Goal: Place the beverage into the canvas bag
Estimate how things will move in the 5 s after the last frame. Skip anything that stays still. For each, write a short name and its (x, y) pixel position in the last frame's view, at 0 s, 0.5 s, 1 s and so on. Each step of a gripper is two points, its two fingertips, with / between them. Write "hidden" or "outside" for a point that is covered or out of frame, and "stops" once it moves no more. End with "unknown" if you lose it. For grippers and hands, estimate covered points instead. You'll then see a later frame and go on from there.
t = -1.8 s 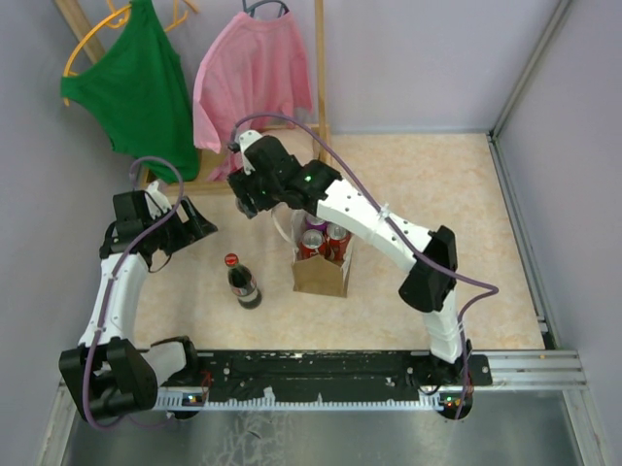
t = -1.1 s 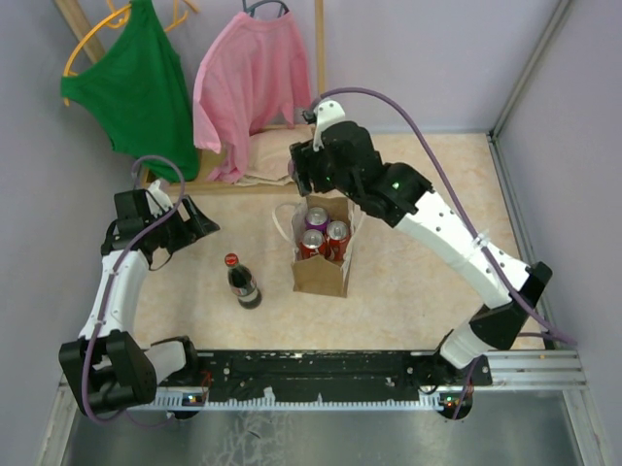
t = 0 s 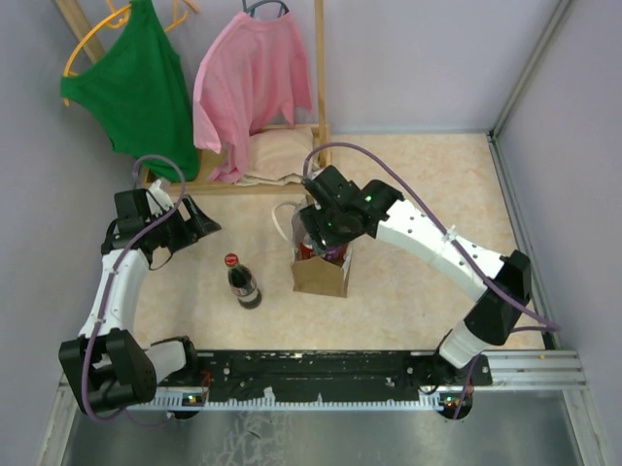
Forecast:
purple soda can: (329, 247) (337, 251) (331, 253) (331, 252) (336, 249) (337, 251) (334, 255) stops
robot's left gripper: (197, 238)/(218, 226) (198, 239)/(219, 227) (199, 238)/(219, 226) (198, 237)/(219, 226) (198, 237)/(219, 226) (199, 237)/(220, 226) (199, 237)/(220, 226) (199, 237)/(220, 226) (198, 237)/(220, 226) (196, 229)/(218, 222) (200, 187)/(217, 206)
robot's right gripper: (318, 248)/(341, 238) (328, 258)/(350, 247) (323, 263)/(344, 252) (319, 265)/(341, 254) (325, 252)/(348, 244) (326, 256)/(348, 249) (324, 261)/(346, 254) (323, 269)/(344, 262) (319, 264)/(348, 254) (308, 243)/(342, 231) (303, 184)/(341, 176)

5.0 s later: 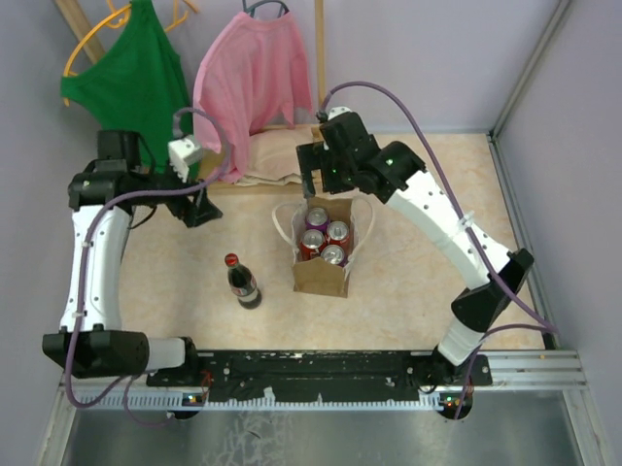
glass cola bottle with red cap: (243, 282) (243, 282) (243, 282) (243, 282) (243, 282) (245, 282) (247, 273) (251, 252) (256, 226) (265, 187) (280, 163)
robot's left gripper: (206, 192)/(222, 213) (232, 229)/(241, 257) (238, 241)/(244, 269) (234, 246)/(238, 272) (238, 260)/(239, 268) (239, 258)/(240, 268) (240, 253)/(242, 263) (244, 232)/(247, 242) (250, 206)/(255, 215) (259, 170)/(265, 178) (271, 144)/(278, 153)
robot's right gripper: (305, 187)/(343, 179) (324, 208)/(361, 201) (330, 214)/(367, 208) (332, 216)/(369, 210) (334, 220)/(371, 214) (336, 224)/(373, 219) (336, 225)/(373, 220) (336, 225)/(373, 220) (336, 227)/(372, 222) (336, 233)/(373, 227) (336, 232)/(372, 228)

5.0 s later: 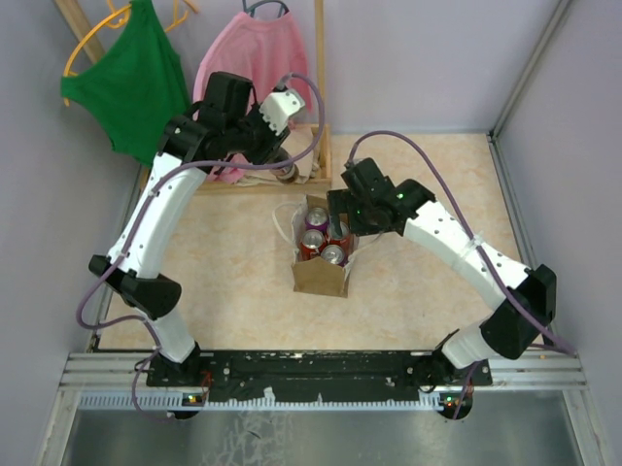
glass cola bottle with red cap: (280, 162) (284, 175) (288, 182) (292, 181) (295, 178) (300, 175) (306, 184) (305, 206) (303, 230) (302, 240) (300, 244)
robot's left gripper: (270, 144)/(277, 152) (280, 149)/(286, 157) (286, 155)/(292, 164) (294, 150)/(300, 159) (300, 144)/(306, 153) (303, 140)/(309, 150) (309, 146)/(315, 155) (307, 166)/(312, 176) (305, 193)/(309, 202) (303, 206)/(306, 216) (294, 214)/(298, 224)

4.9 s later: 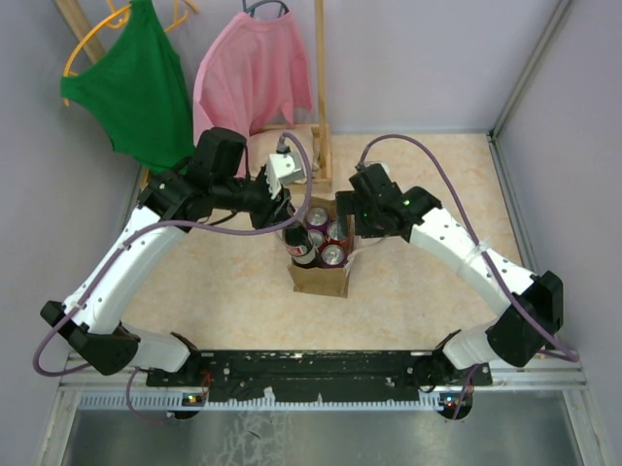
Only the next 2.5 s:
glass cola bottle with red cap: (299, 243) (301, 247) (303, 250) (306, 252) stops
robot's left gripper: (296, 214)/(299, 223) (298, 222)/(301, 232) (307, 231)/(310, 240) (313, 239)/(315, 248) (315, 235)/(319, 251) (310, 205)/(323, 239)

